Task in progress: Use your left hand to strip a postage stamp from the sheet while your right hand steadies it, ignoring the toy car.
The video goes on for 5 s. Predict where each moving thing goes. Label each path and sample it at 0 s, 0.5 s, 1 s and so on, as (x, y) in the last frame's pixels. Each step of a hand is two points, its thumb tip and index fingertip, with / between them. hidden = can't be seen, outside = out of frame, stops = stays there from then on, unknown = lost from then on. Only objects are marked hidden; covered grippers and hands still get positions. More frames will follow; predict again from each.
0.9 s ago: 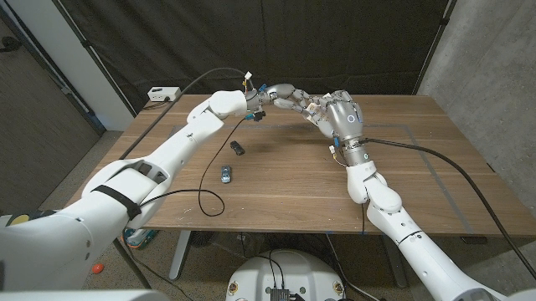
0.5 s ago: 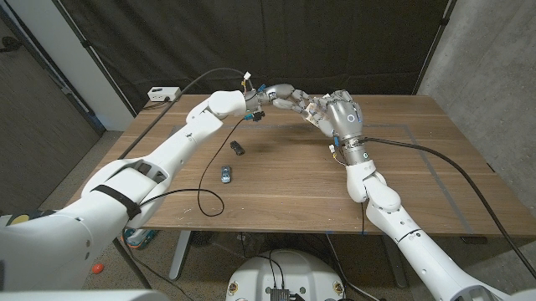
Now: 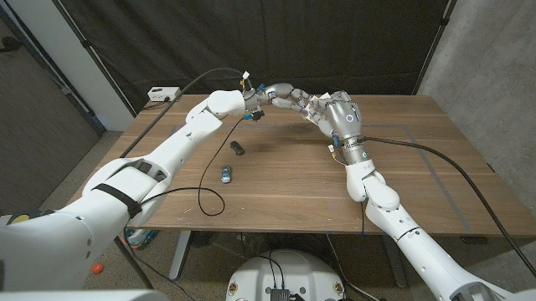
right robot hand: (303, 112)/(312, 100) (303, 111)/(312, 101) (305, 110)/(313, 104) (308, 109)/(313, 104) (315, 108)/(314, 100) (317, 109)/(316, 99) (317, 110)/(316, 101) (318, 111)/(319, 103) stops

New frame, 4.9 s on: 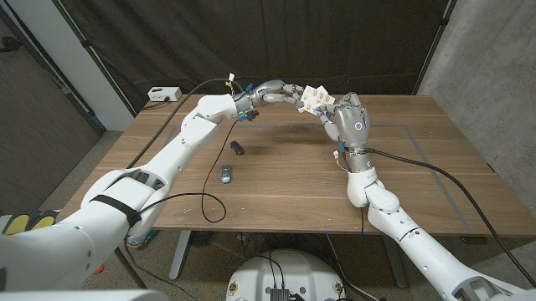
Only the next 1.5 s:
sheet of postage stamps: (317, 100) (310, 105) (304, 136) (318, 144)
single postage stamp: hidden hidden (315, 137) (310, 155)
left robot hand: (299, 102)/(307, 92) (293, 106)/(302, 95) (286, 108)/(297, 102) (281, 113)/(289, 102)
right robot hand: (321, 115)/(319, 107) (321, 113)/(319, 104) (314, 108)/(318, 95) (311, 109)/(317, 95)

